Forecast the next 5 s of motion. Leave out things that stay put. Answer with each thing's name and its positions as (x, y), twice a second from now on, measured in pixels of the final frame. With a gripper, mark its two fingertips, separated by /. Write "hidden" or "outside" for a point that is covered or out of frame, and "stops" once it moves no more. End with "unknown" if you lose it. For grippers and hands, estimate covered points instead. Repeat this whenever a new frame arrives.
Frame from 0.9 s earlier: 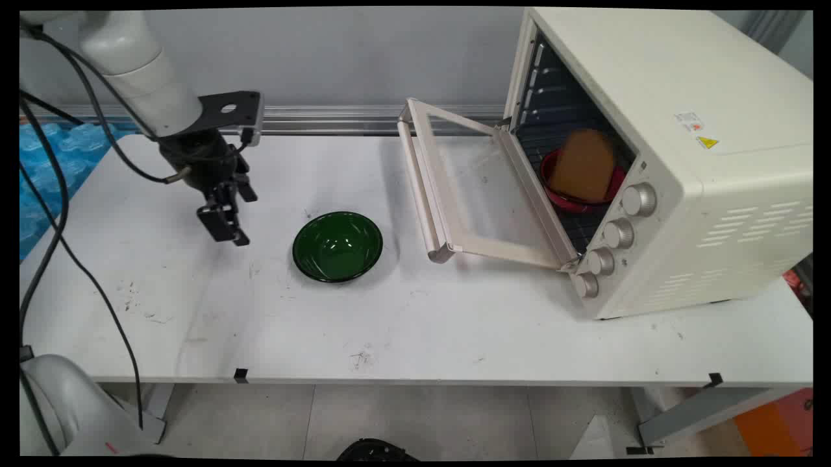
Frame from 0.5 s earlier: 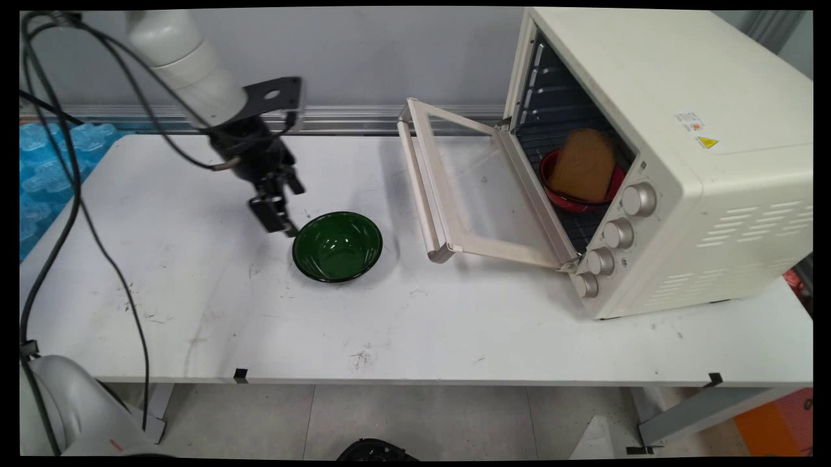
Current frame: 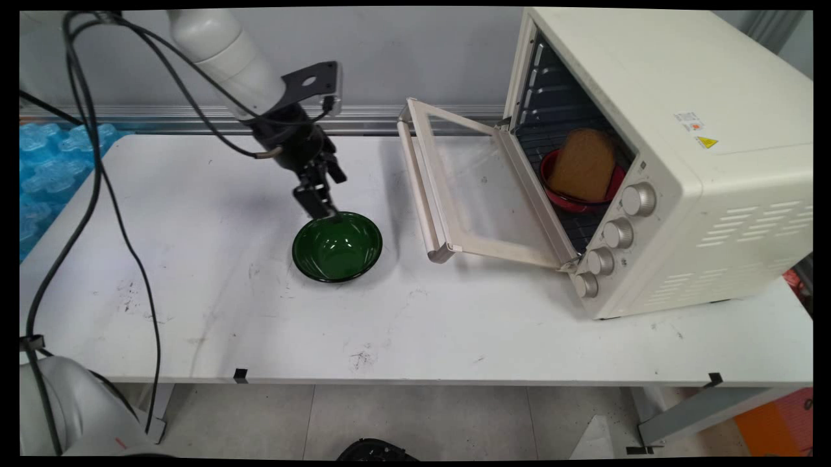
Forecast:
oven door with glass window: (479, 187) (479, 187) (479, 187) (479, 187) (479, 187) (479, 187) (482, 184) (490, 176) (499, 167) (510, 158) (517, 153)
black robot gripper: (332, 214)/(343, 180) (366, 203)/(370, 192) (385, 196)/(387, 191) (396, 197)/(398, 192) (406, 201)/(408, 196) (416, 205)/(417, 200) (426, 202)/(427, 196) (437, 187)/(438, 181) (451, 172)/(452, 167) (467, 159)/(468, 153) (476, 150)/(478, 145)

